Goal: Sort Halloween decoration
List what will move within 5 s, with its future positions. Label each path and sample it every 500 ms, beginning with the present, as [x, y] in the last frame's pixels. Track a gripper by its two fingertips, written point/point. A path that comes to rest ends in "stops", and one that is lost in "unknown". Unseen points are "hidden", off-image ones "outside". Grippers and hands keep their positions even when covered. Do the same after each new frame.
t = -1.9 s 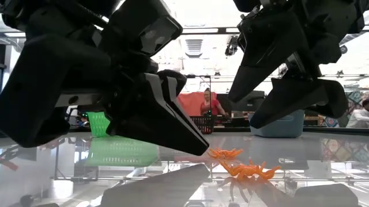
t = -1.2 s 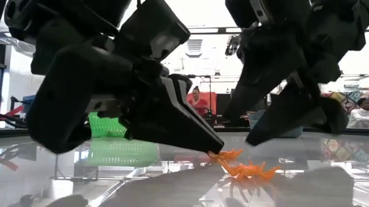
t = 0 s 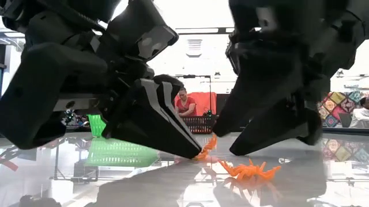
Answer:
orange toy spider: [206, 148] [210, 149] [209, 149] [207, 145] [206, 141] [204, 141] [202, 140] [201, 139] [200, 127] [200, 107] [200, 88]
robot's left gripper: [195, 151]/[195, 151] [193, 154]/[193, 154] [192, 155]/[192, 155] [192, 155]/[192, 155] [194, 152]/[194, 152] [194, 152]/[194, 152] [194, 152]/[194, 152] [194, 151]/[194, 151] [192, 152]/[192, 152] [152, 144]/[152, 144] [131, 64]/[131, 64]
robot's right gripper: [218, 132]/[233, 151] [230, 139]/[227, 140] [220, 176]/[216, 169] [217, 168]/[215, 165] [212, 163]/[211, 160] [209, 161]/[207, 153] [203, 155]/[201, 149] [203, 153]/[203, 152] [204, 151]/[204, 151] [223, 148]/[223, 148] [203, 78]/[203, 78]

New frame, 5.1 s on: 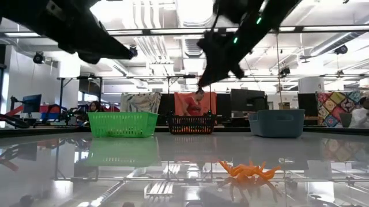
orange toy spider: [200, 84] [204, 106] hidden hidden hidden hidden hidden hidden hidden hidden hidden
orange toy spider: [248, 171] [248, 171] [248, 171] [248, 171] [248, 171] [248, 171] [248, 171] [248, 171] [243, 166] [232, 168] [231, 167]
robot's left gripper: [131, 56]/[131, 56] [135, 61]/[135, 61] [137, 67]/[137, 67] [141, 58]/[141, 58] [149, 38]/[149, 38] [184, 41]/[184, 41] [208, 70]/[208, 70] [211, 92]/[211, 92] [212, 90]/[212, 90] [214, 90]/[214, 90] [205, 127]/[205, 127]
robot's right gripper: [201, 83]/[201, 83] [205, 106]/[205, 106] [203, 106]/[206, 107] [207, 84]/[212, 88] [222, 35]/[224, 44] [279, 37]/[271, 59] [327, 92]/[303, 123] [290, 128]/[277, 144] [276, 160]/[264, 165] [232, 143]/[234, 142] [267, 110]/[255, 115]

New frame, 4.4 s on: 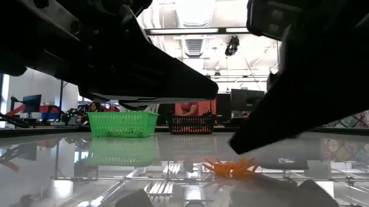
orange toy spider: [232, 168] [232, 168] [230, 163] [228, 161] [231, 164] [231, 164] [230, 164] [229, 163] [224, 164] [219, 163] [204, 126]
robot's left gripper: [214, 89]/[214, 89] [204, 107]/[204, 107] [211, 149]/[211, 149] [209, 165]/[209, 165] [208, 167]/[208, 167] [208, 168]/[208, 168] [209, 168]/[209, 168] [210, 166]/[210, 166] [211, 162]/[211, 162] [211, 148]/[211, 148] [185, 151]/[185, 151]
robot's right gripper: [239, 147]/[239, 147] [254, 108]/[246, 114] [282, 121]/[266, 122] [275, 108]/[257, 114] [274, 166]/[250, 152] [255, 184]/[235, 156] [237, 188]/[218, 154] [239, 190]/[222, 165] [236, 186]/[227, 172] [234, 183]/[228, 174] [232, 175]/[227, 166]

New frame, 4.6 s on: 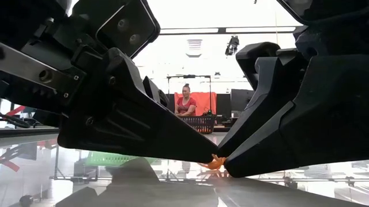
orange toy spider: [218, 163] [201, 117] [183, 70] [175, 48] [182, 63] [186, 88] [189, 109] hidden hidden hidden hidden
robot's left gripper: [211, 149]/[211, 149] [175, 148]/[175, 148] [136, 84]/[136, 84] outside outside outside [87, 2]/[87, 2] outside outside [105, 9]/[105, 9] [91, 20]/[91, 20]
robot's right gripper: [234, 180]/[228, 171] [230, 169]/[225, 161] [201, 93]/[201, 91] [170, 34]/[173, 35] [175, 53]/[177, 55] [188, 93]/[190, 93] [187, 103]/[191, 104] [179, 89]/[185, 92] [188, 40]/[190, 44] [234, 33]/[233, 38] [267, 35]/[264, 40]

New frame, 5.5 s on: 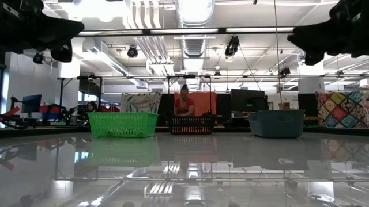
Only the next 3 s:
robot's left gripper: [83, 26]/[83, 26] [89, 41]/[89, 41] [90, 44]/[90, 44] [91, 49]/[91, 49] [92, 49]/[92, 49] [93, 53]/[93, 53] [93, 56]/[93, 56]
robot's right gripper: [289, 40]/[284, 45] [291, 53]/[286, 55] stops

